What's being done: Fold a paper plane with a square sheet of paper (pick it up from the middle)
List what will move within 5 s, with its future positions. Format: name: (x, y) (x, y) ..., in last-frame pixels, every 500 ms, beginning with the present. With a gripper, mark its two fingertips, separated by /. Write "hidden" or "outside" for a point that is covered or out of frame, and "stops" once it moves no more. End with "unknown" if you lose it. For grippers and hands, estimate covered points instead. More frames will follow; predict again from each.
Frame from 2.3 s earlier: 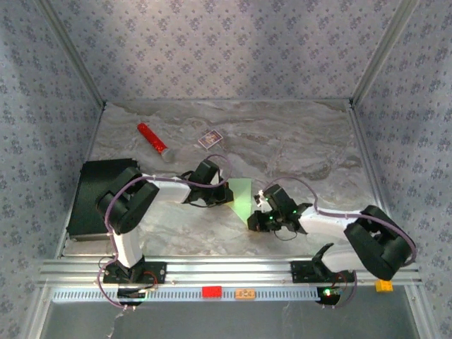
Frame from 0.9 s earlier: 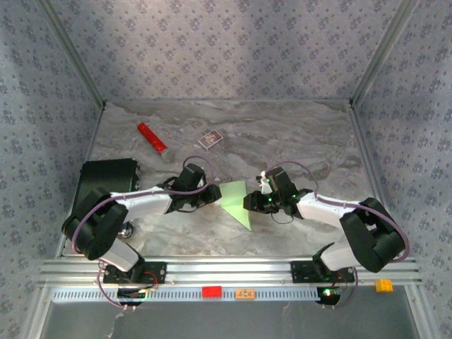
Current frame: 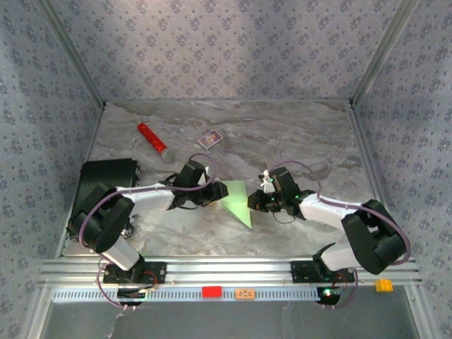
light green folded paper: (236, 201) (236, 201) (237, 201) (231, 197) (231, 196) (231, 195) (231, 195) (231, 195) (230, 195) (227, 196) (225, 196)
robot's left gripper: (218, 199)/(227, 194) (225, 196)/(232, 192) (228, 190)/(228, 189) (221, 187)/(222, 187) (224, 188)/(226, 186) (226, 186)/(226, 186) (226, 186)/(226, 186) (226, 186)/(226, 186) (226, 186)/(226, 186) (217, 186)/(225, 181) (213, 185)/(221, 179)
robot's right gripper: (247, 203)/(248, 203) (248, 203)/(249, 204) (248, 203)/(253, 204) (247, 204)/(255, 202) (238, 213)/(246, 206) (237, 217)/(245, 209) (240, 216)/(245, 210) (240, 214)/(244, 210) (242, 212)/(243, 211) (241, 211)/(242, 210) (238, 210)/(240, 209)

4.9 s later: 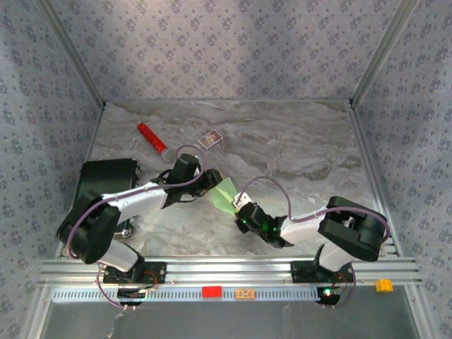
robot's left gripper: (213, 185)/(221, 179) (216, 183)/(218, 182) (221, 185)/(222, 185) (225, 187)/(225, 187) (226, 191)/(226, 191) stops

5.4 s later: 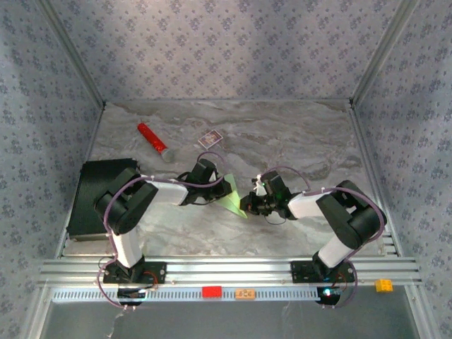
robot's right gripper: (239, 207)/(239, 207) (239, 207)/(240, 207) (238, 206)/(241, 207) (236, 201)/(238, 202) (235, 204)/(237, 205) (236, 208)/(237, 208) (236, 208)/(237, 208) (236, 208)/(237, 208) (236, 209)/(238, 210) (238, 213)/(239, 214) (240, 218)/(241, 218)

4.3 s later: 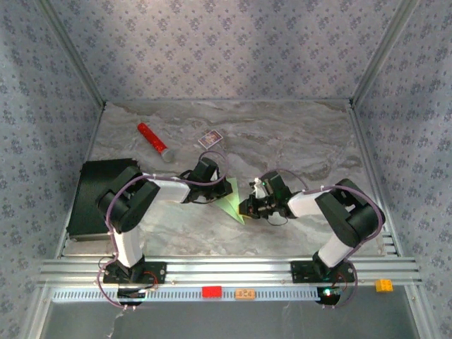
robot's right gripper: (237, 213)/(238, 213) (240, 217)/(241, 217) (241, 219)/(242, 219) (242, 222)/(243, 222) (243, 224)/(244, 224) (245, 227)/(246, 228) (250, 222)/(251, 222) (232, 207)/(233, 208) (231, 215)/(231, 215) (235, 221)/(235, 221) (241, 232)/(241, 232)

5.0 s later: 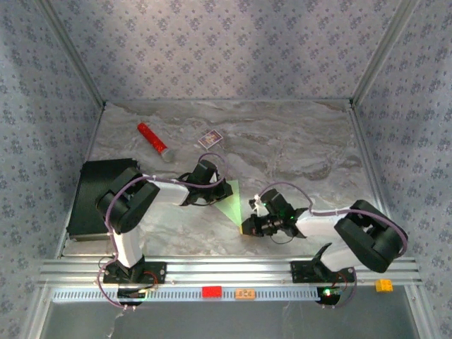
robot's left gripper: (231, 193)/(231, 193) (229, 197)/(229, 196) (228, 197)/(229, 197) (226, 195)/(228, 194) (228, 201)/(228, 201) (224, 195)/(224, 195) (215, 187)/(215, 187) (210, 180)/(210, 180) (227, 197)/(227, 197) stops
robot's right gripper: (241, 232)/(241, 232) (236, 209)/(237, 210) (228, 210)/(228, 210) (231, 214)/(231, 214) (231, 214)/(231, 214) (231, 214)/(232, 214) (231, 214)/(232, 214) (232, 215)/(232, 215) (232, 215)/(232, 215) (228, 208)/(229, 208) (228, 210)/(228, 210)

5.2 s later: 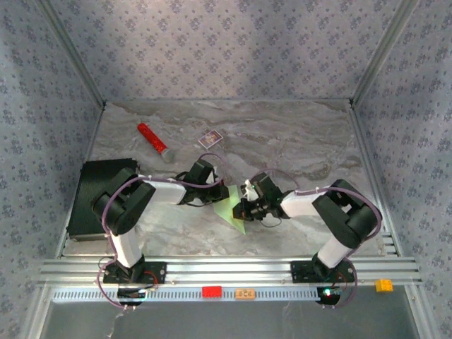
light green folded paper: (229, 206) (229, 206) (229, 206) (229, 206) (229, 206) (230, 206) (230, 206) (230, 206) (230, 205) (237, 197) (247, 187)
robot's left gripper: (228, 196)/(228, 196) (228, 196)/(228, 196) (228, 195)/(228, 195) (228, 195)/(228, 195) (228, 195)/(228, 195) (228, 194)/(228, 194) (228, 194)/(228, 194) (228, 194)/(228, 194) (227, 194)/(227, 194) (223, 190)/(229, 187) (218, 184)/(226, 181)
robot's right gripper: (232, 217)/(232, 217) (243, 231)/(244, 231) (248, 235)/(248, 235) (236, 224)/(237, 224) (244, 232)/(245, 232) (244, 230)/(250, 232) (242, 229)/(248, 232) (240, 223)/(245, 226) (241, 220)/(244, 222) (244, 218)/(245, 218) (256, 207)/(257, 207)

